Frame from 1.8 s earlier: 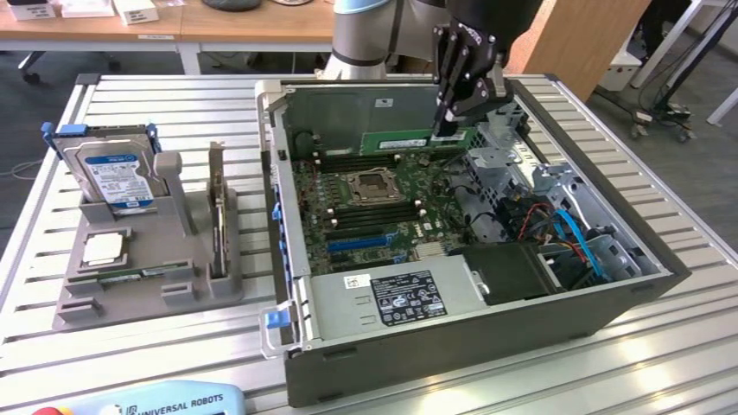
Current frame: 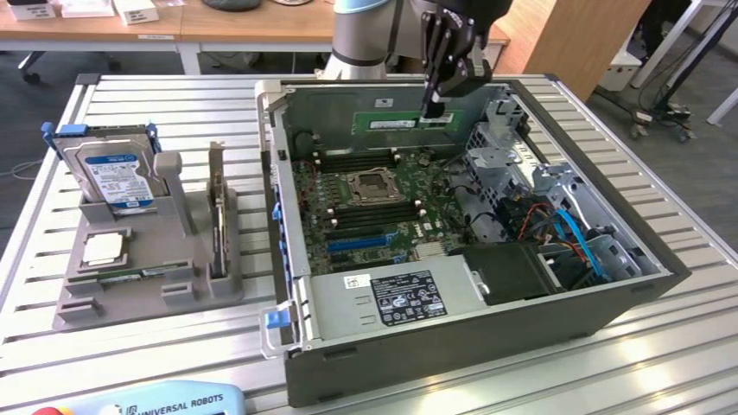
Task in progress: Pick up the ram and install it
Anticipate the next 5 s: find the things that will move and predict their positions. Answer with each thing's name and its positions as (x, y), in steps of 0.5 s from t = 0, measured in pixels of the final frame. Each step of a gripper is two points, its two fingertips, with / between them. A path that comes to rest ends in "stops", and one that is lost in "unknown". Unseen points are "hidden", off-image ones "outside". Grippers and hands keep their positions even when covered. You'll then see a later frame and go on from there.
green RAM stick: (405, 122) (404, 122) (403, 122) (402, 122) (401, 123) (401, 125) (401, 127) (400, 130) (400, 132) stops
gripper: (429, 114)/(430, 115) (426, 109)/(427, 110) (426, 108)/(426, 109) (425, 109)/(426, 110) (424, 114)/(424, 115) (422, 119)/(423, 120) (422, 120)/(422, 121) (422, 121)/(422, 121) (421, 123)/(422, 124) (421, 126)/(421, 127) (420, 129)/(420, 130)

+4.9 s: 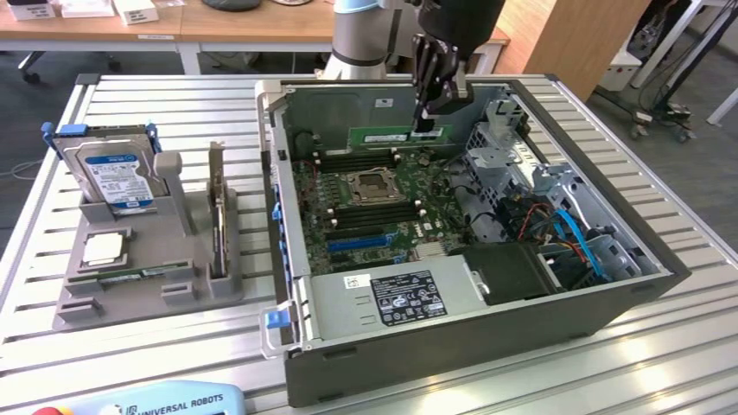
green RAM stick: (399, 137) (399, 139) (399, 141) (399, 142) (398, 143) (398, 144) (398, 145) (397, 147) (397, 150) stops
gripper: (420, 128)/(420, 129) (420, 131)/(420, 132) (419, 134)/(420, 134) (419, 135)/(419, 136) (419, 136)/(419, 137) (418, 137)/(419, 137) (418, 138)/(418, 138) (417, 140)/(418, 141) (417, 143)/(417, 143) stops

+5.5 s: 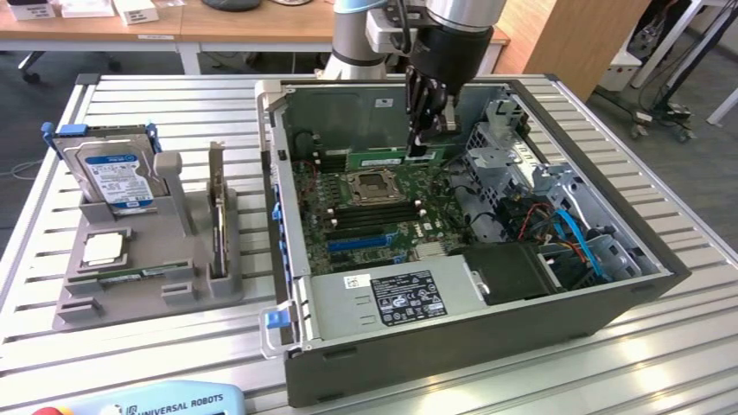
green RAM stick: (394, 159) (393, 166) (392, 171) (391, 174) (390, 178) (389, 181) (389, 184) (387, 188) (386, 191) stops
gripper: (414, 152)/(414, 152) (412, 158)/(413, 158) (411, 163)/(411, 164) (410, 167)/(410, 168) (409, 171)/(409, 172) (407, 175)/(408, 175) (407, 178)/(407, 179) (406, 181)/(406, 182) (405, 184)/(405, 185) (404, 188)/(404, 189) (403, 191)/(403, 192)

